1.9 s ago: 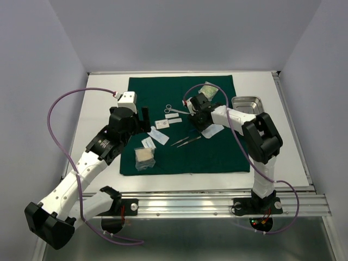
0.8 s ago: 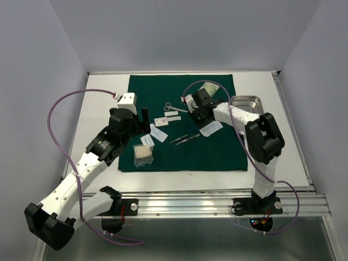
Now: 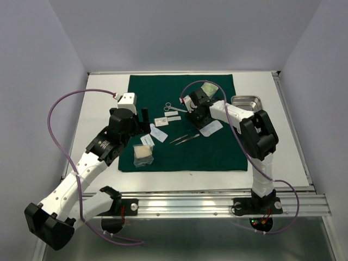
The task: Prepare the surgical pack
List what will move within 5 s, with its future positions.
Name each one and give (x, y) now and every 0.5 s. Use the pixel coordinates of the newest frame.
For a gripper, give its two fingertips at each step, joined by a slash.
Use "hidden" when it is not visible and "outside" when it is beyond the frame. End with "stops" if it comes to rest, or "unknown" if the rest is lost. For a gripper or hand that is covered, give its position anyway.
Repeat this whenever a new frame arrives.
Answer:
blue plastic instrument: (197, 127) (198, 127) (195, 127) (195, 127) (195, 127) (195, 127) (193, 124) (198, 107) (231, 109) (244, 115) (243, 120)
robot's right gripper: (195, 128)/(200, 123) (193, 127)/(196, 124) (193, 126)/(193, 126) (192, 123)/(196, 119) (193, 129)/(198, 124) (193, 128)/(194, 127) (193, 124)/(193, 124) (201, 107)/(201, 107) (242, 103)/(242, 103) (241, 113)/(248, 112) (225, 107)/(236, 105)

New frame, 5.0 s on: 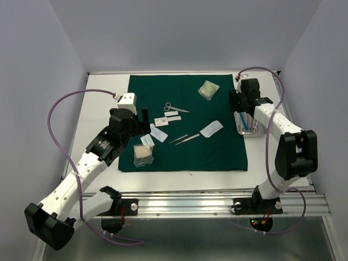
robot's right gripper: (228, 107)/(239, 105) (191, 138)/(196, 128) (187, 142)/(190, 132) (186, 142)/(188, 134) (187, 141)/(187, 138) (189, 140)/(192, 133) (188, 141)/(191, 133) (188, 139)/(189, 136) (190, 137)/(191, 135) (189, 139)/(191, 134) (186, 140)/(189, 135)

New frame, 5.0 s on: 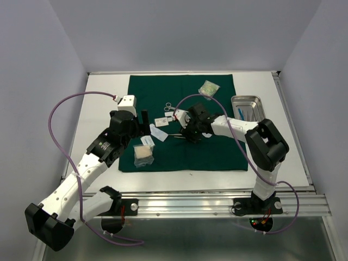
long steel tweezers: (188, 138) (188, 138) (188, 136) (191, 135) (195, 132) (203, 123) hidden (250, 119) stops
robot's right gripper: (186, 140)/(189, 135) (185, 138)/(188, 133) (185, 138)/(187, 134) (186, 137)/(187, 135) (192, 131)/(193, 130) (211, 114)/(212, 113) (246, 106)/(246, 106) (241, 110)/(249, 108) (198, 108)/(204, 103) (175, 132)/(179, 127) (178, 130)/(179, 128)

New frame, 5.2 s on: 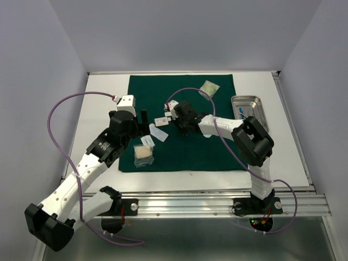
short steel tweezers: (181, 129) hidden hidden hidden hidden hidden (251, 119) (251, 119) (251, 119) (251, 119) hidden
small white bandage strip: (171, 114) (171, 114) (171, 114) (171, 114) (171, 114) (171, 114) (171, 114) (171, 114) (172, 113) (175, 113) (179, 113)
robot's right gripper: (180, 128)/(180, 128) (196, 111)/(196, 111) (246, 109)/(246, 109) (243, 112)/(248, 112) (214, 96)/(219, 94) (183, 106)/(187, 103) (174, 110)/(178, 107) (174, 109)/(177, 107) (175, 109)/(177, 107) (178, 108)/(178, 108) (182, 108)/(182, 108)

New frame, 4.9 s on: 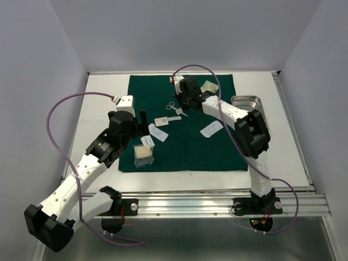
steel scissors: (176, 109) (176, 109) (176, 109) (176, 109) (177, 110) (179, 111) (179, 113) (180, 112) (180, 112) (182, 112) (199, 106)
robot's right gripper: (181, 104)/(181, 104) (184, 116)/(187, 113) (177, 107)/(181, 104) (177, 111)/(178, 111) (177, 111)/(178, 111) (180, 106)/(180, 106) (177, 110)/(181, 107) (178, 113)/(181, 111) (179, 113)/(181, 112) (183, 112)/(183, 112) (190, 107)/(190, 107)

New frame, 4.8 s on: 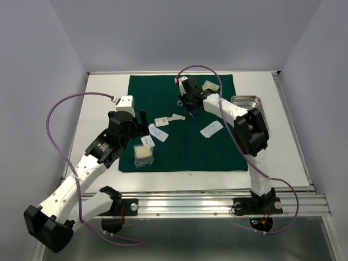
steel scissors: (186, 108) (218, 103) (239, 106) (254, 112) (254, 116) hidden hidden hidden (254, 116) hidden (254, 116)
flat translucent white pouch: (212, 129) (212, 129) (212, 129) (212, 129) (212, 129) (212, 129) (212, 127) (212, 126) (218, 122) (244, 110) (246, 109)
robot's right gripper: (187, 107)/(187, 107) (212, 103)/(212, 103) (248, 111)/(248, 111) (253, 113)/(257, 113) (252, 108)/(260, 107) (205, 108)/(213, 106) (203, 124)/(213, 126) (208, 127)/(215, 130) (214, 118)/(214, 118) (242, 105)/(242, 105) (248, 103)/(248, 103)

